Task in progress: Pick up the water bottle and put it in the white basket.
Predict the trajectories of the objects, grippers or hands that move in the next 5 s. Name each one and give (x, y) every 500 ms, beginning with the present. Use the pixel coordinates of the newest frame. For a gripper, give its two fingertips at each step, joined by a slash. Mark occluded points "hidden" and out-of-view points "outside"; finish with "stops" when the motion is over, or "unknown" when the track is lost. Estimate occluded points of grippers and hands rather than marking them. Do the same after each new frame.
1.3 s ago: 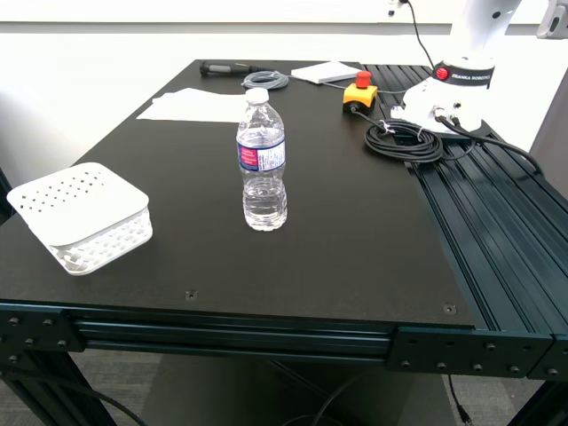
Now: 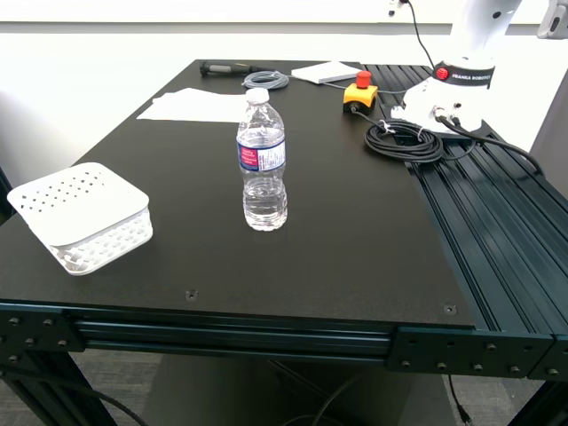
clear plastic water bottle: (262, 161) (262, 161) (262, 161) (262, 161) (263, 160) (270, 157) (278, 154) (209, 136) (89, 107) (50, 106) (39, 153)
black robot gripper: outside outside (277, 75)/(213, 60) (292, 103)/(228, 86) (290, 139)/(235, 117) (295, 134)/(248, 116) (301, 129)/(261, 114) (232, 104)/(192, 94) (114, 65)/(67, 61) (73, 59)/(22, 58) (85, 69)/(23, 66)

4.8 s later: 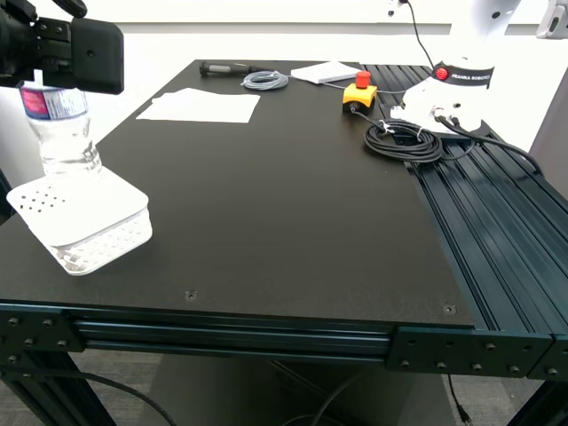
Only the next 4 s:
clear plastic water bottle: (59, 116) (11, 208) stops
black robot gripper: (78, 69)/(27, 67) (96, 67)/(18, 64) stops

